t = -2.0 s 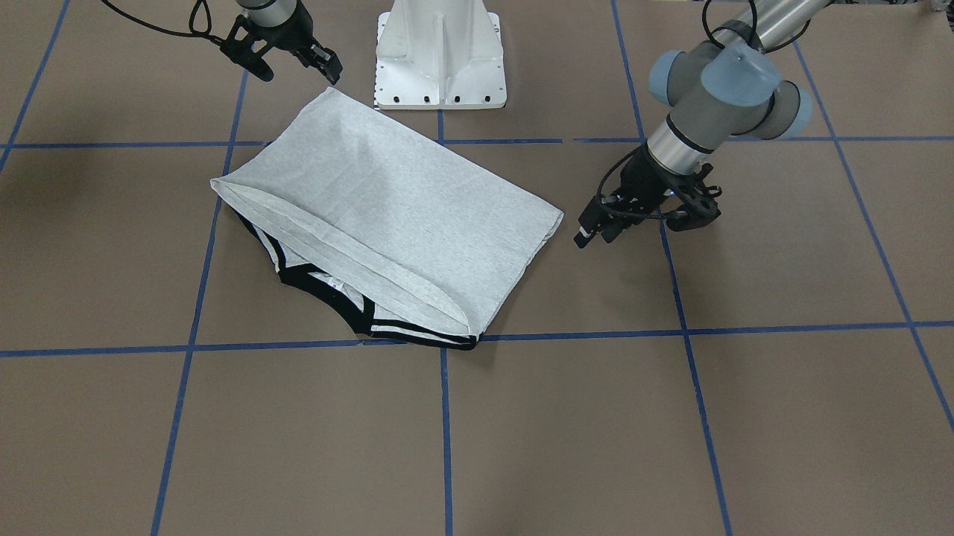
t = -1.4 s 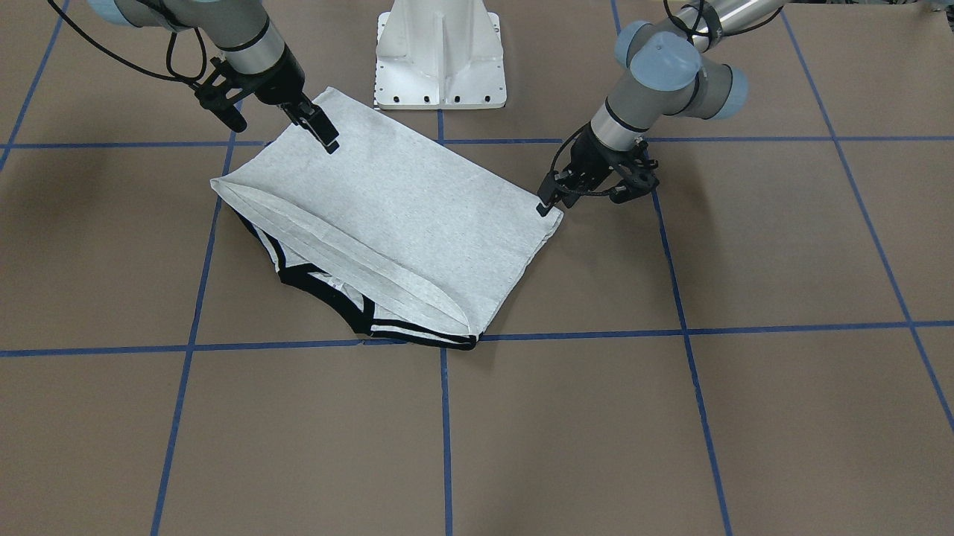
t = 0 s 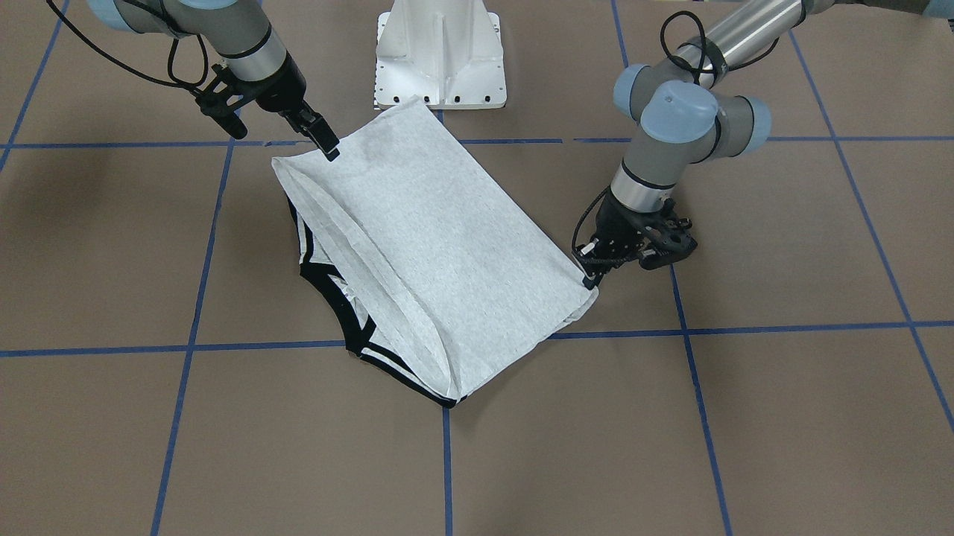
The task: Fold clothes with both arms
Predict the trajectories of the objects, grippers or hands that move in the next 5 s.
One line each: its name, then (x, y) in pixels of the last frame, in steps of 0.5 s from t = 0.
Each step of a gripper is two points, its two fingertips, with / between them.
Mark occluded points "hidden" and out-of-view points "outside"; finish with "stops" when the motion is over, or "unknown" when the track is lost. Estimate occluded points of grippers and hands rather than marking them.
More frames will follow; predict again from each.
grey T-shirt with black trim: (423, 256) (443, 280) (463, 303) (480, 323) stops
robot's left gripper: (588, 285)/(587, 285) (604, 391)/(604, 391) (601, 442)/(598, 443) (618, 406)/(589, 417) (631, 359)/(603, 366) (634, 347)/(606, 352) (633, 342)/(605, 348) (633, 341)/(605, 346) (632, 333)/(604, 337) (633, 325)/(605, 330) (641, 304)/(614, 306)
robot's right gripper: (334, 158)/(303, 132) (336, 163)/(305, 137) (338, 168)/(307, 143) (356, 189)/(324, 167) (375, 177)/(330, 167) (397, 166)/(349, 161) (407, 178)/(358, 175) (408, 193)/(360, 196) (369, 220)/(318, 228) (370, 221)/(318, 226) (422, 260)/(370, 266)

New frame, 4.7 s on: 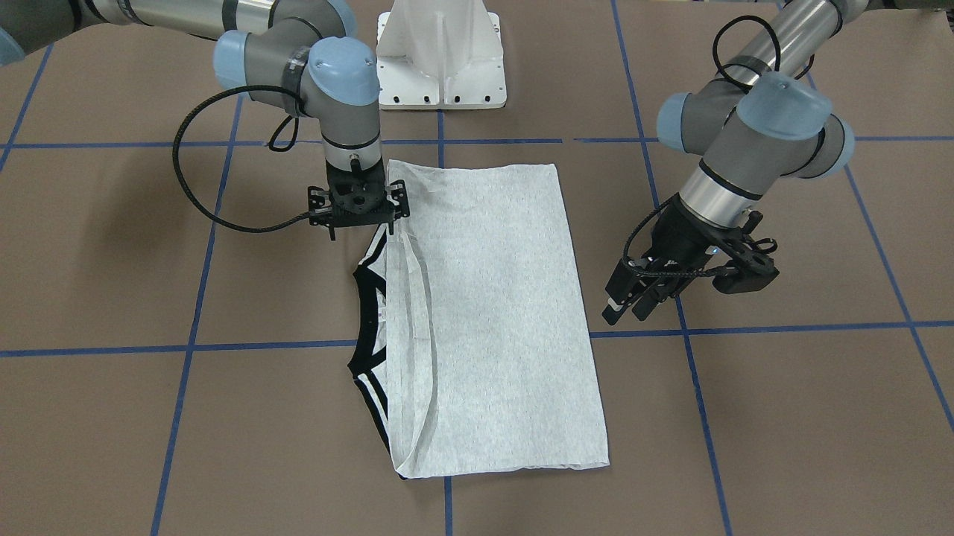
robot's left gripper: (636, 318)/(608, 322) (642, 301)/(615, 304) (642, 300)/(615, 302) (641, 298)/(613, 300) stops
robot's right gripper: (389, 233)/(336, 238) (431, 272)/(379, 278) (410, 296)/(358, 303) (359, 305)/(304, 313) (379, 293)/(322, 295) (413, 228)/(365, 216) (419, 194)/(386, 174) (417, 188)/(386, 167) (415, 191)/(384, 170) (416, 196)/(388, 177) (409, 192)/(402, 187)

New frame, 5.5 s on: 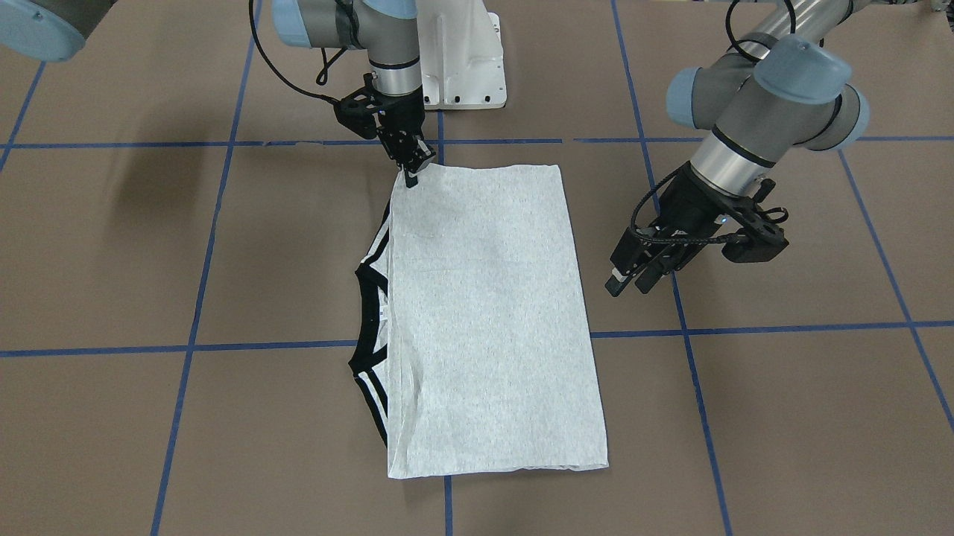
grey T-shirt with black trim: (480, 323) (480, 322) (479, 320) (479, 317) (479, 317) (479, 317) (478, 316) (477, 315) (471, 305) (454, 278) (454, 285)
robot's left gripper: (639, 291)/(611, 293) (639, 290)/(612, 293) (622, 253)/(598, 257) (586, 188)/(564, 196) (571, 162)/(548, 175) (560, 166)/(538, 179) (555, 167)/(536, 179) (546, 170)/(541, 174) (524, 158)/(523, 159) (495, 129)/(494, 129) (488, 92)/(487, 92)
robot's right gripper: (411, 187)/(409, 185) (410, 183)/(408, 181) (408, 180)/(406, 178) (408, 179)/(406, 178) (406, 180)/(404, 178) (406, 179)/(404, 178) (407, 178)/(405, 177) (407, 178)/(405, 177) (399, 177)/(397, 176) (382, 146)/(380, 145) (373, 123)/(371, 121)

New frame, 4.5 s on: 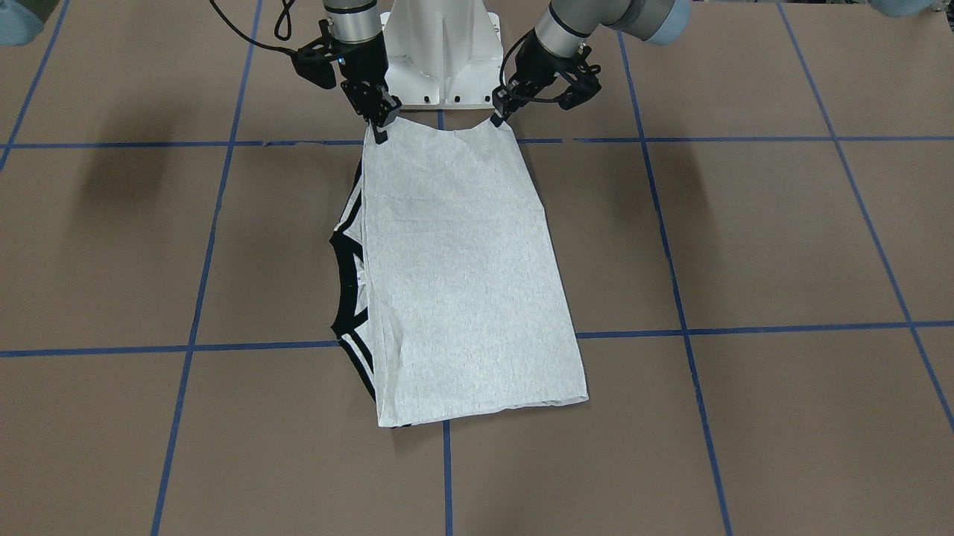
grey T-shirt with black trim: (453, 275) (454, 285) (455, 295) (457, 305) (459, 314) (457, 317) stops
robot's left gripper: (494, 125)/(493, 126) (489, 92)/(488, 92) (526, 162)/(525, 162) (546, 236)/(545, 236) (566, 306)/(564, 307) (613, 379)/(602, 385) (645, 388)/(619, 399) (735, 360)/(700, 356) (889, 325)/(832, 304) outside outside
robot's right gripper: (381, 143)/(379, 142) (372, 124)/(370, 122) (366, 192)/(363, 190) (389, 281)/(386, 279) (403, 335)/(400, 333) (380, 406)/(362, 395) (302, 461)/(242, 439) (148, 442)/(83, 434) outside outside outside

